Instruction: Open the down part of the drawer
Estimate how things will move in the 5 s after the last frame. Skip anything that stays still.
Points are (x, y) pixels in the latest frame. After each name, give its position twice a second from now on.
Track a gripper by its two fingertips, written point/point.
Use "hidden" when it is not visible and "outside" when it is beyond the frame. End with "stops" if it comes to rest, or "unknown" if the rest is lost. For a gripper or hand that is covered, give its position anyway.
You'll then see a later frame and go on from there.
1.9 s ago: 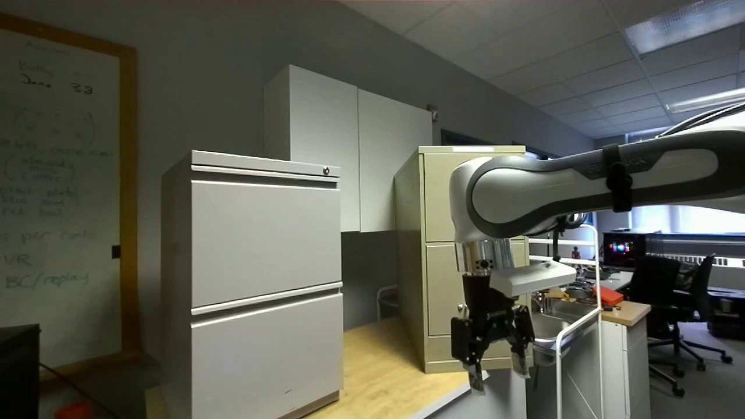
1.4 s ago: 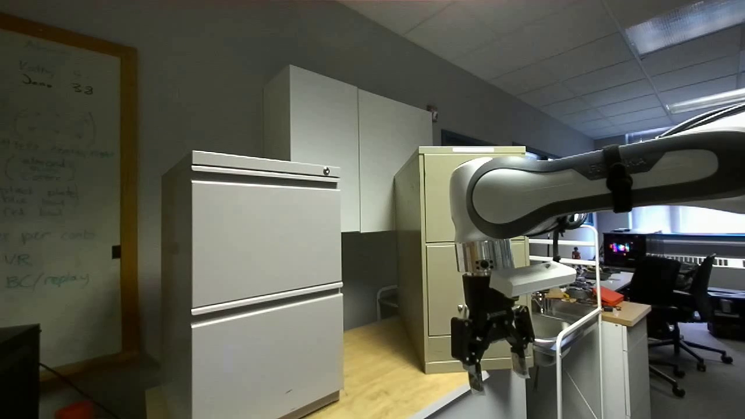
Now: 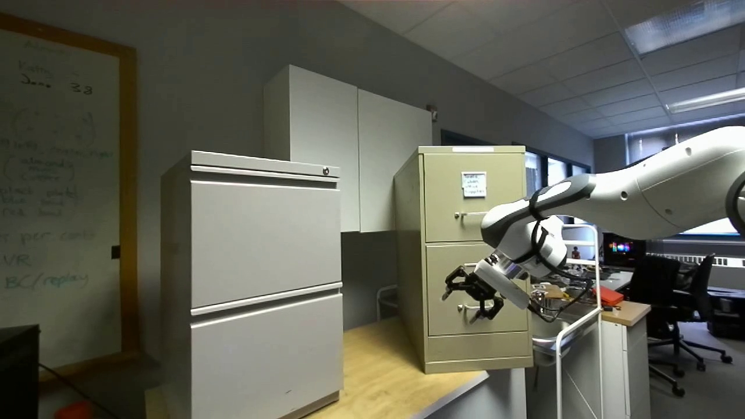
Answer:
gripper: (470, 322)/(444, 302) (494, 321)/(471, 297) (507, 331)/(487, 305) (501, 323)/(488, 297) (495, 318)/(483, 294) (488, 312)/(479, 295) (479, 316)/(476, 312) (478, 318)/(475, 314) (475, 316)/(473, 314) stops

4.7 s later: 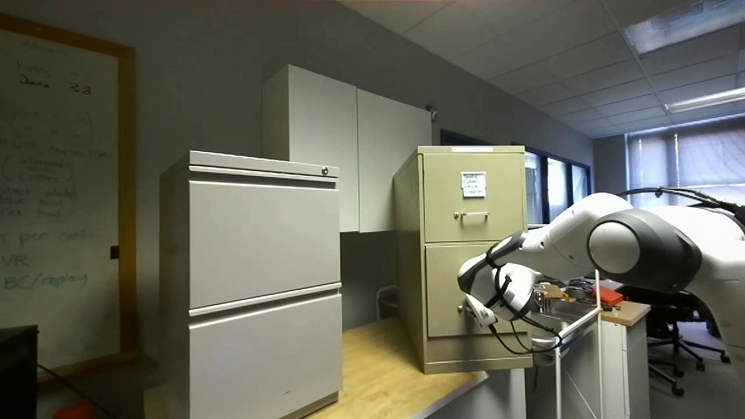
beige filing cabinet drawer: (477, 289) (478, 291) (481, 292) (483, 293) (488, 298) (492, 301) (495, 304) (500, 308) (505, 313) stops
gripper: (472, 316)/(470, 314) (473, 317)/(471, 314) (474, 319)/(473, 316) (476, 321)/(476, 319) (485, 325)/(485, 322) (492, 331)/(492, 329) (495, 333)/(496, 331) (499, 341)/(499, 339) (508, 350)/(508, 347) stops

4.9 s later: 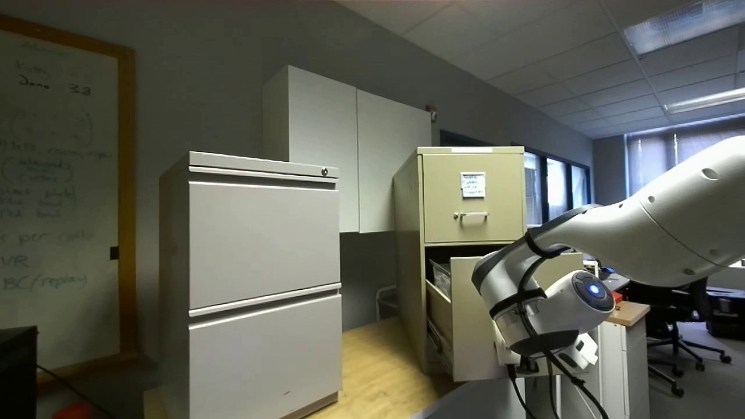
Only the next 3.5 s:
gripper: (512, 352)/(511, 350) (518, 358)/(518, 356) (524, 373)/(519, 356) (532, 396)/(521, 355) (539, 396)/(522, 354) (552, 393)/(525, 354) (559, 386)/(526, 350) (551, 380)/(518, 345)

